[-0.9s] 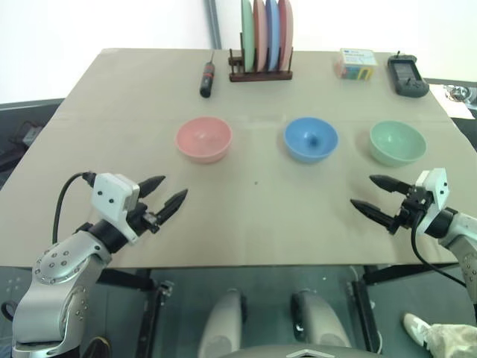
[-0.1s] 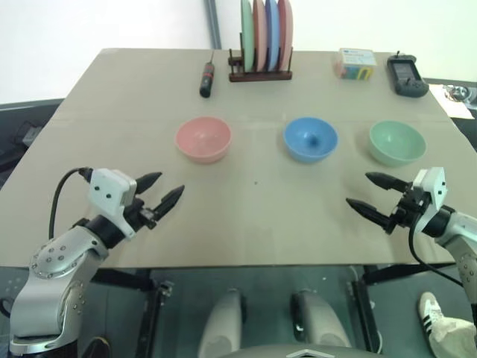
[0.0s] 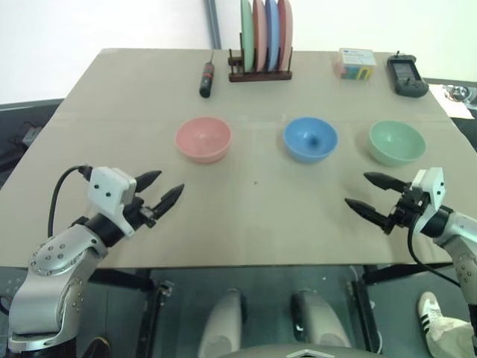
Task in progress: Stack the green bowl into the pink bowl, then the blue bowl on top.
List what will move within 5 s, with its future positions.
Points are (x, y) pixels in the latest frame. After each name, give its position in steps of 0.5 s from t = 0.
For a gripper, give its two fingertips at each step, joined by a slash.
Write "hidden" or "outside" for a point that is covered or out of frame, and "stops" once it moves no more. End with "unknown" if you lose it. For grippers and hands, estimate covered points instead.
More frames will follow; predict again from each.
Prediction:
pink bowl: (203, 139) (205, 141) (206, 143) (210, 140) (211, 138) (212, 137) (235, 145) (261, 169) (260, 176) (256, 177) (255, 177)
green bowl: (398, 143) (398, 143) (398, 143) (398, 143) (398, 143) (398, 143) (398, 143) (398, 143) (396, 142) (395, 136) (381, 123)
left gripper: (162, 171)/(185, 183) (187, 157)/(207, 170) (212, 144)/(229, 157) (216, 142)/(232, 157) (218, 143)/(234, 162) (220, 145)/(234, 166) (242, 162)/(250, 171) (268, 173)/(267, 195) (268, 134)/(276, 172) (218, 138)/(233, 172) (183, 149)/(203, 179)
right gripper: (363, 174)/(344, 198) (340, 164)/(321, 196) (317, 154)/(298, 193) (326, 155)/(304, 192) (334, 155)/(310, 189) (341, 155)/(317, 186) (343, 156)/(317, 186) (342, 152)/(317, 183) (364, 136)/(336, 162) (373, 137)/(355, 153) (365, 133)/(352, 141)

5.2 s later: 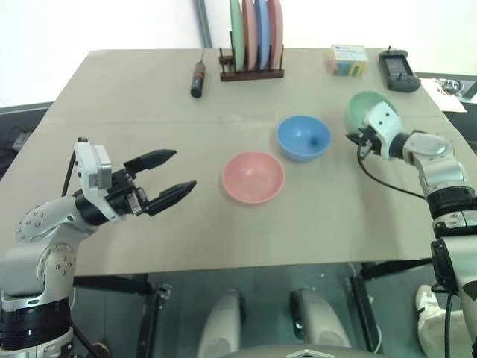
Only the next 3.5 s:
green bowl: (372, 117) (270, 124) (250, 156) (257, 173) stops
blue bowl: (306, 139) hidden (306, 139) (306, 139) (306, 138) (300, 128) (258, 120) (259, 175)
left gripper: (177, 151)/(198, 181) (171, 154)/(192, 184) (169, 150)/(189, 180) (169, 145)/(189, 175) (173, 144)/(193, 175) (172, 146)/(192, 176) (176, 151)/(194, 178) (176, 147)/(195, 174)
right gripper: (359, 129)/(346, 135) (271, 147)/(259, 162) (253, 163)/(250, 180) (289, 131)/(285, 157) (303, 148)/(298, 167) (298, 145)/(289, 155) (259, 133)/(251, 153) (244, 135)/(247, 175)

